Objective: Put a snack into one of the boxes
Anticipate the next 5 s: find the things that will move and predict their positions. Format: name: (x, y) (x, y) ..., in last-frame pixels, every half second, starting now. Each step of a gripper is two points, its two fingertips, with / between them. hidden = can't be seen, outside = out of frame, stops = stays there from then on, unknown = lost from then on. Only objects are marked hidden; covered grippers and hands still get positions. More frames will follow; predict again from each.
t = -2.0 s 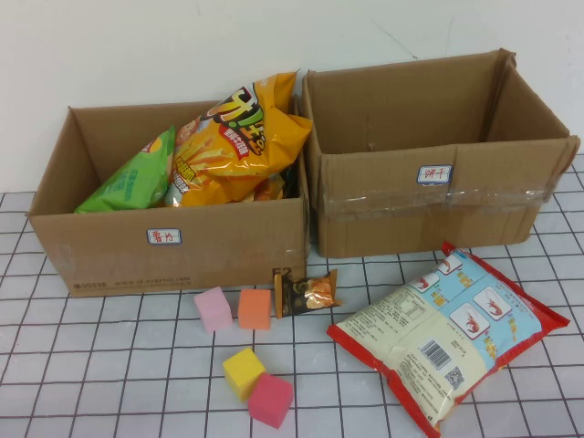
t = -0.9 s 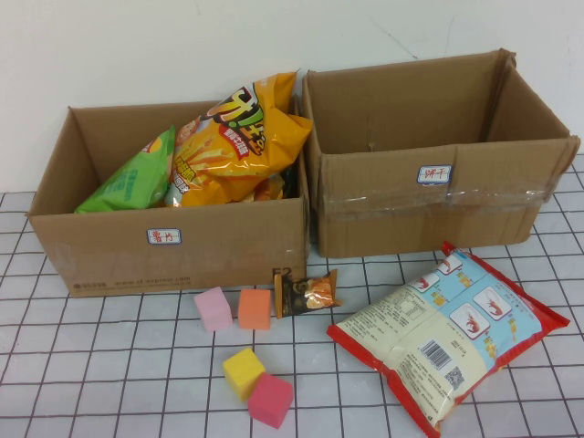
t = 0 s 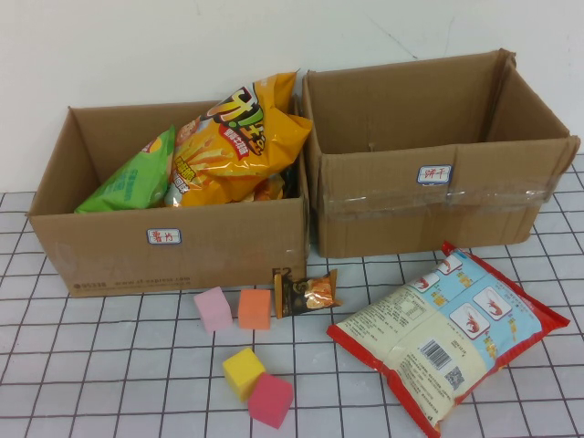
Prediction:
red and blue shrimp chips bag: (444, 332) (444, 332) (444, 332) (444, 332) (444, 332) (444, 332) (443, 332) (442, 332) (416, 337) (389, 345) (414, 317)
red cube: (271, 400) (271, 400) (271, 400) (271, 400) (271, 400) (271, 400) (271, 400) (271, 400) (271, 400) (268, 404) (265, 410)
robot's right gripper: outside outside outside outside (582, 320)/outside (535, 311)/(576, 323) (548, 315)/(578, 331) (529, 304)/(556, 323) (496, 298)/(515, 318) (474, 318)/(478, 323) (471, 296)/(472, 296)

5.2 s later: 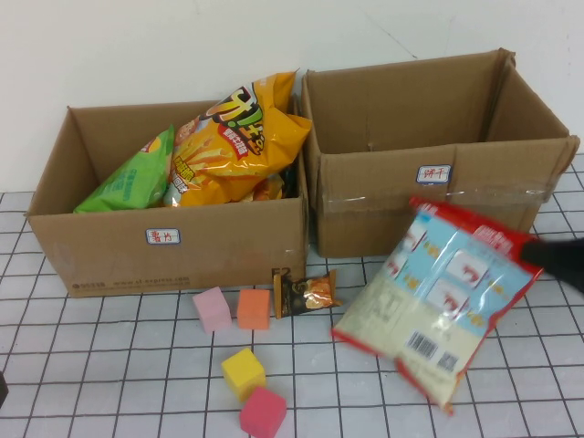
red and blue shrimp chips bag: (439, 296) (442, 205) (404, 118) (254, 75) (212, 87) (227, 108) (253, 128) (257, 136) stops
robot's left gripper: outside outside outside outside outside (1, 387)/(1, 387) (3, 388)/(3, 388) (10, 400)/(10, 400) (131, 379)/(131, 379) (271, 318)/(272, 318) (301, 300)/(348, 302)
robot's right gripper: (515, 256)/(515, 256) (557, 189)/(557, 189) (507, 36)/(507, 36) outside (264, 24)/(270, 31) (255, 25)/(277, 33) (334, 38)/(358, 22) (421, 190)/(421, 190) (501, 289)/(501, 289) outside outside

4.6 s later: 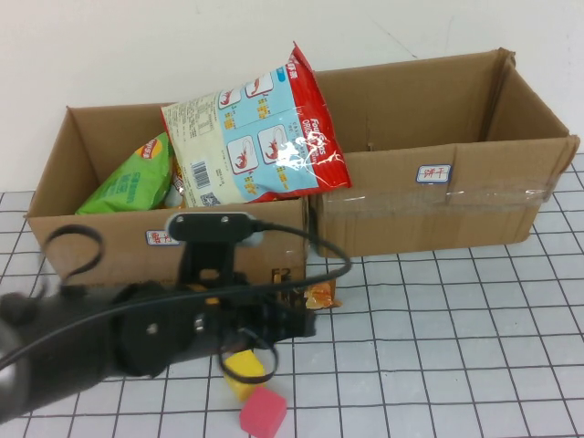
small black and orange snack packet: (307, 294) (307, 294) (307, 294) (307, 294) (307, 294) (307, 294) hidden (319, 294) (318, 295) (319, 296) (323, 296)
orange cube: hidden hidden (255, 309) (247, 309) (242, 309) (244, 315) (249, 329) (251, 334) stops
robot's left gripper: (277, 314)/(285, 314) (305, 303)/(352, 305) (310, 297)/(352, 300) (276, 302)/(311, 308) (270, 297)/(322, 298) (274, 298)/(324, 295) (313, 334)/(353, 342) (329, 325)/(362, 337) (306, 289)/(355, 312) (310, 289)/(354, 318) (318, 301)/(350, 322)

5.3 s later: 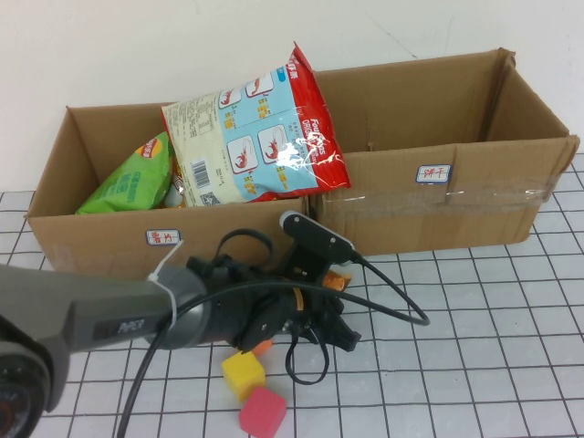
red and blue shrimp chips bag: (257, 136) (257, 136) (257, 136) (257, 136) (252, 138) (244, 142) stops
small black and orange snack packet: (326, 297) (365, 275) (425, 179) (431, 79) hidden hidden hidden hidden hidden hidden hidden
robot's left gripper: (322, 307)/(340, 319) (363, 297)/(383, 311) (421, 197)/(445, 212) (405, 64)/(430, 75) (379, 91)/(426, 113) (378, 101)/(383, 103) (237, 71)/(237, 71) (60, 231)/(60, 231) outside outside outside

